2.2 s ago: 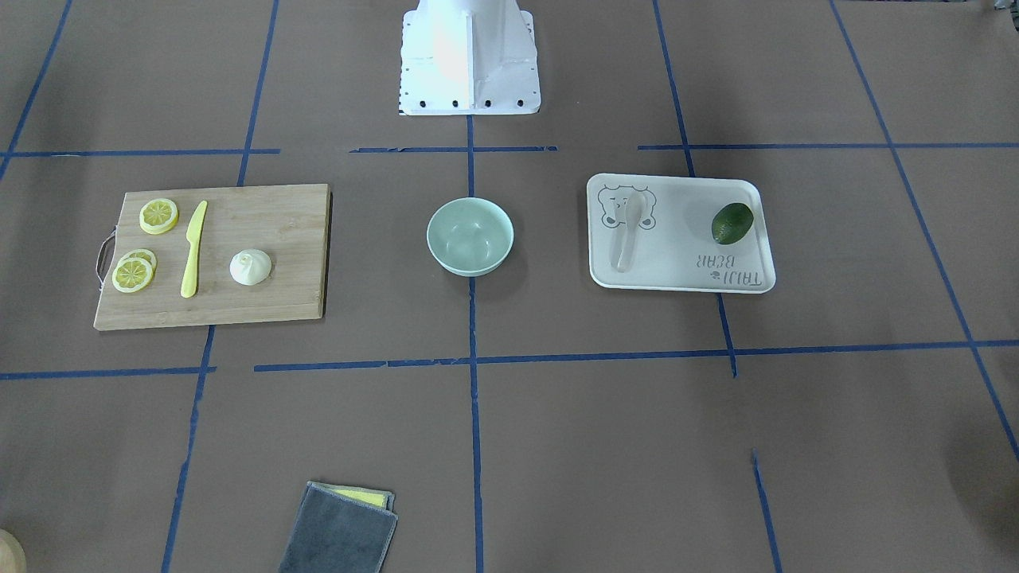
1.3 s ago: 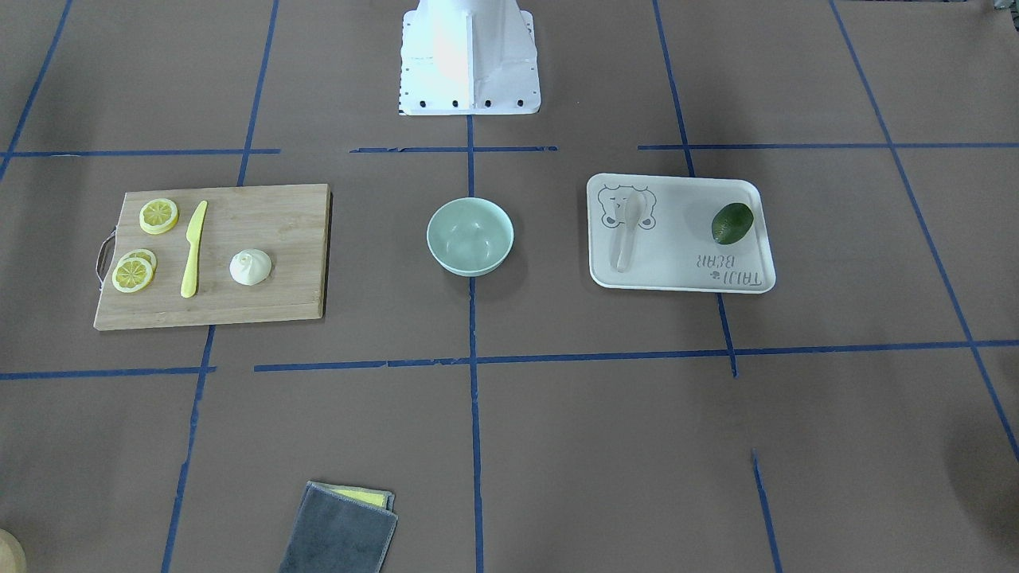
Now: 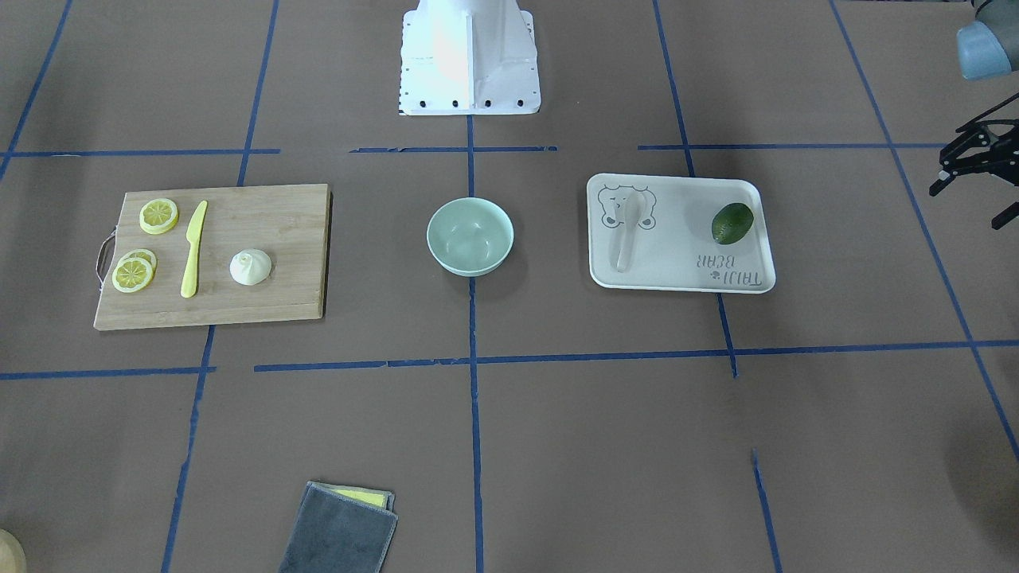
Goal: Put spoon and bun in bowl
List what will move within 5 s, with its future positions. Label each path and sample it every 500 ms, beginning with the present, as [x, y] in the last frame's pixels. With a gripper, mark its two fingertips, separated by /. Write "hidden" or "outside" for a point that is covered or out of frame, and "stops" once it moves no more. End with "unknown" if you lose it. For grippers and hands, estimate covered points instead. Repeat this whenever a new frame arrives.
white spoon: [627, 228] [627, 228] [627, 228] [627, 228] [627, 228] [627, 228] [627, 228] [611, 226] [568, 223] [526, 227] [488, 245]
robot's left gripper: [989, 225]/[932, 194] [859, 221]/[812, 191] [748, 217]/[703, 194] [694, 225]/[649, 206] [664, 235]/[620, 216] [648, 248]/[606, 233] [643, 250]/[607, 237] [630, 247]/[621, 244] [595, 236]/[585, 233] [504, 231]/[493, 228] [464, 235]/[455, 232]

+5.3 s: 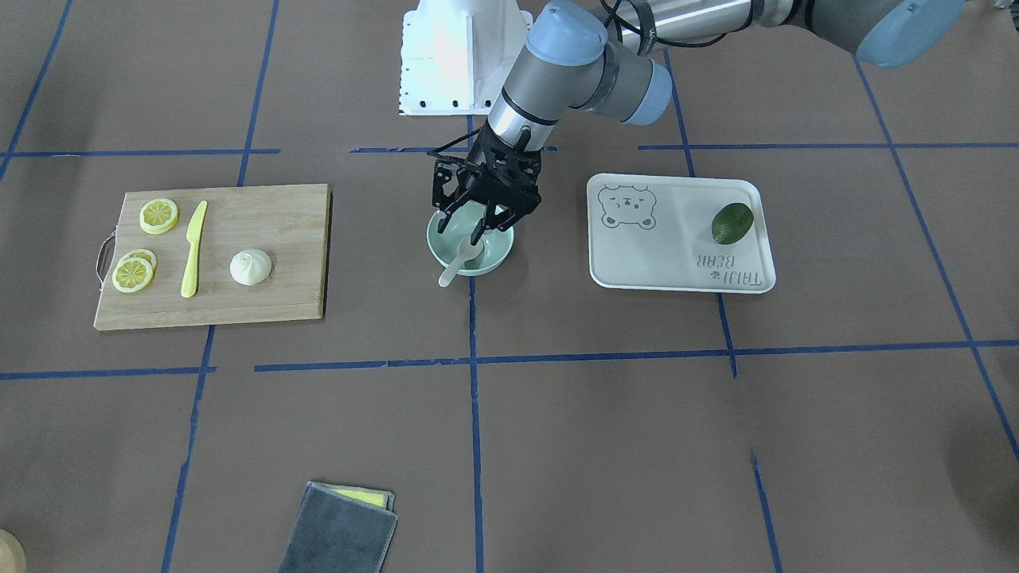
round white bun: [250, 266] [250, 266] [250, 266] [250, 266] [250, 266] [250, 266] [250, 266] [250, 266] [304, 253] [369, 239] [403, 235]
robot's left gripper: [471, 241]/[443, 231] [490, 248]/[448, 233] [557, 250]/[518, 234] [632, 246]/[593, 231] [663, 243]/[622, 228] [665, 242]/[622, 226] [666, 241]/[621, 224] [666, 239]/[621, 222] [679, 230]/[634, 213] [746, 214]/[698, 198] [811, 211]/[759, 194]
robot's right gripper: outside outside [53, 202]/[1, 217] [207, 232]/[155, 243] [254, 243]/[200, 254] [275, 257]/[222, 265] [275, 263]/[226, 270] [271, 266]/[237, 271] [284, 263]/[258, 266] [391, 236]/[367, 239] [473, 217]/[448, 219]

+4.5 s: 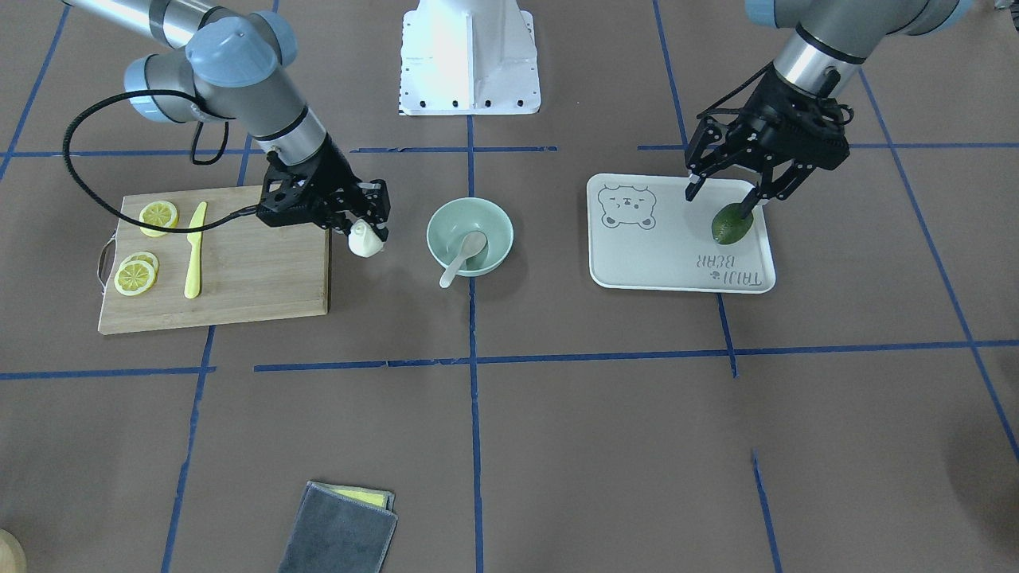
round white bun: [366, 239] [401, 236] [435, 233] [461, 229] [475, 226] stops
robot's left gripper: [739, 215]/[691, 199] [810, 211]/[757, 193] [814, 212]/[762, 195] [815, 211]/[761, 194] [815, 211]/[761, 193] [858, 210]/[802, 192] [971, 213]/[911, 192] outside/[995, 180] outside/[1003, 167] outside/[1006, 175] outside/[999, 173]
robot's right gripper: [384, 238]/[359, 241] [471, 217]/[446, 219] [473, 230]/[449, 231] [472, 233]/[450, 234] [485, 225]/[434, 227] [384, 228]/[331, 229] [194, 223]/[135, 228] [29, 178]/outside outside outside outside

